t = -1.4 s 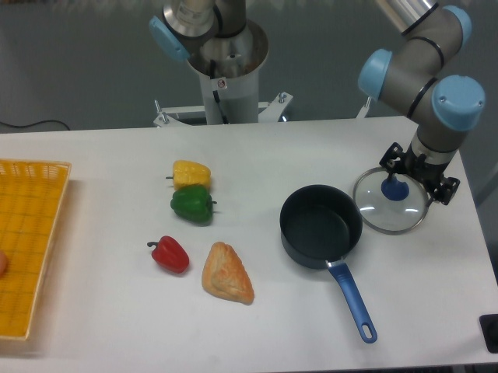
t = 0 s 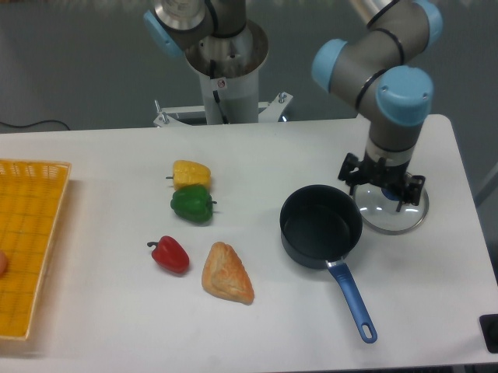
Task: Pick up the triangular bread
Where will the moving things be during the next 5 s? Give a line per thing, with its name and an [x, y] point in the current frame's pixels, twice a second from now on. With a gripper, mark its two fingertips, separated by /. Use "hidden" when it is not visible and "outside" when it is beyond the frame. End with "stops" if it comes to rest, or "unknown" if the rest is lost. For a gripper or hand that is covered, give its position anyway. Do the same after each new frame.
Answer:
gripper: [403, 203]/[360, 189] [373, 216]/[327, 211] [316, 243]/[272, 243] [280, 259]/[237, 260] [261, 266]/[219, 265] [260, 269]/[219, 268] [256, 272]/[217, 271] [256, 273]/[218, 270] [256, 273]/[220, 271] [247, 273]/[229, 272] [244, 272]/[232, 271]

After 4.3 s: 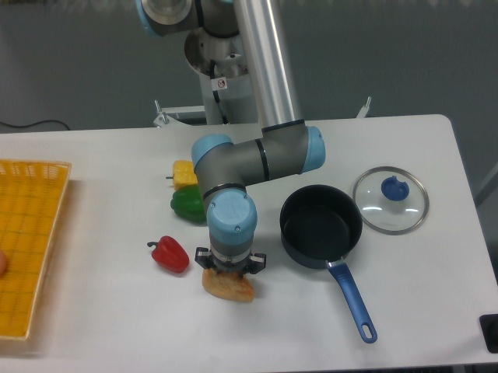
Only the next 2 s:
triangular bread: [228, 274] [229, 274] [233, 272] [240, 268] [247, 261]
gripper: [252, 273]/[225, 271] [244, 272]/[232, 271] [248, 273]/[236, 272] [259, 267]/[246, 265] [267, 258]/[254, 254]

